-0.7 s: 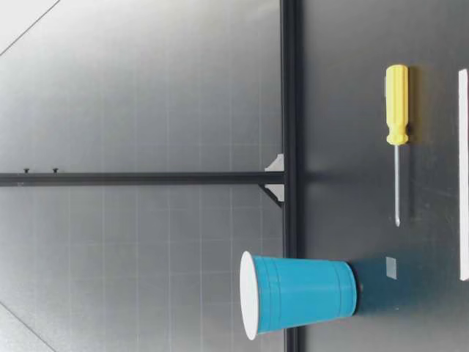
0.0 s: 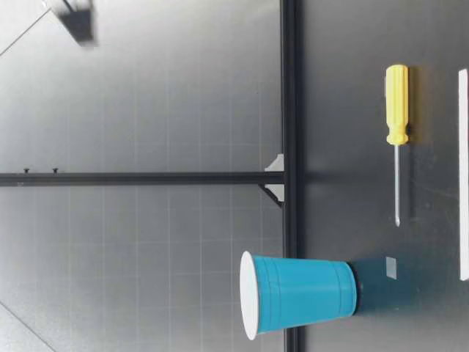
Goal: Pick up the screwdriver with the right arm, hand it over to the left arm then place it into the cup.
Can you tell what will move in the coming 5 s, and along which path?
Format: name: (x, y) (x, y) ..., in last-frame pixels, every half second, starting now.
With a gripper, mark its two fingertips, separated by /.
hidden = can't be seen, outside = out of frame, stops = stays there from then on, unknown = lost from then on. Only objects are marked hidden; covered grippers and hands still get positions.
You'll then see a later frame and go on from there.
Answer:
yellow-handled screwdriver: (397, 139) (397, 139) (397, 139) (397, 139) (396, 140) (377, 143) (287, 156) (164, 186) (132, 207) (123, 225) (118, 238)
right gripper: (88, 45)/(92, 41) (238, 105)/(242, 100) (334, 133)/(333, 127) (390, 136)/(380, 132) (413, 134)/(401, 130) (389, 137)/(383, 133) (299, 153)/(298, 149) (175, 189)/(179, 185) (143, 212)/(148, 207) (135, 232)/(140, 226) (128, 243)/(137, 236)
left gripper: outside outside outside outside outside outside outside (79, 269)/(96, 260) (76, 259)/(90, 252) (73, 246)/(83, 242) (72, 239)/(80, 237)

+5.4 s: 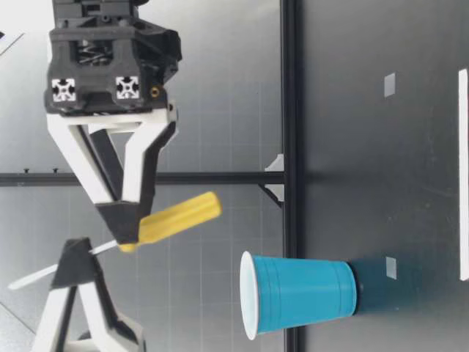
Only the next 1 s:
yellow-handled screwdriver: (120, 241) (142, 283) (179, 307)
right gripper: (126, 243)/(141, 233) (71, 164)/(94, 164) (42, 116)/(69, 122)
left gripper: (75, 241)/(83, 238) (107, 281)/(112, 280) (147, 303)/(151, 303)

